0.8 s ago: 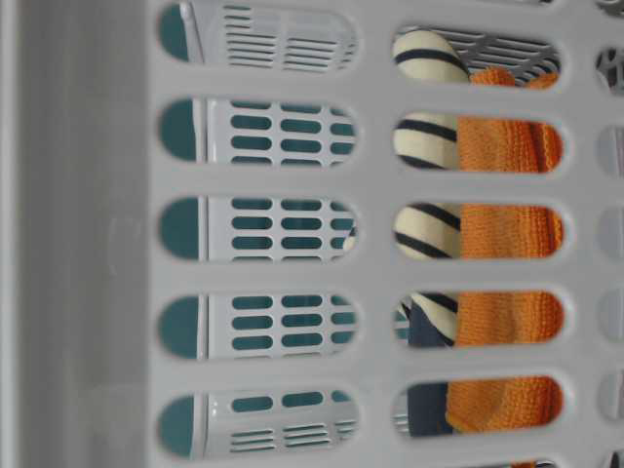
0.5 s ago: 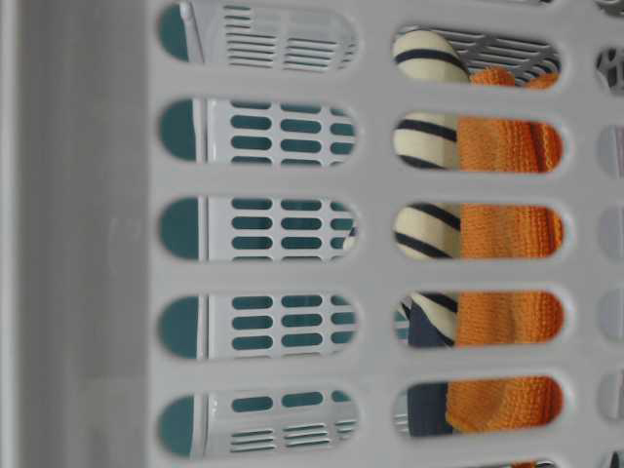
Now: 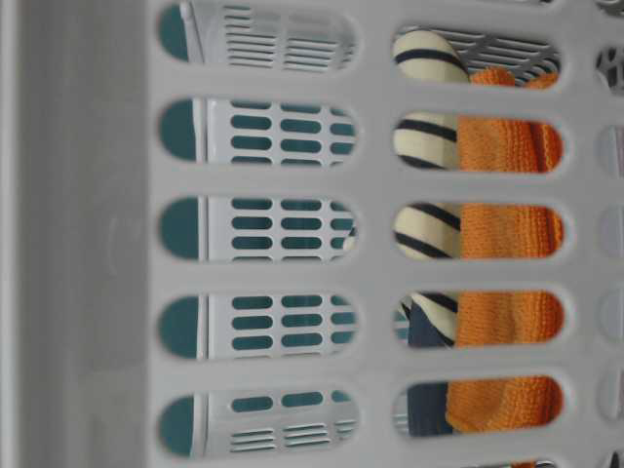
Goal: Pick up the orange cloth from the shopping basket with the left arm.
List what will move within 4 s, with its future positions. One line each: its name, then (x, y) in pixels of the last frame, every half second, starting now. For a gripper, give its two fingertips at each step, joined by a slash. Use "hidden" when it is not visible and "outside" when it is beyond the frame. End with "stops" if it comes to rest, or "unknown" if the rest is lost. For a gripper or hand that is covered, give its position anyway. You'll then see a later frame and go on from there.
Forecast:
orange cloth: (509, 252) (509, 252) (509, 252) (498, 253) (451, 260) (404, 266) hidden hidden hidden
gripper: outside outside outside (434, 237)/(445, 265) (422, 251)/(430, 271) (410, 266)/(415, 278) outside outside outside

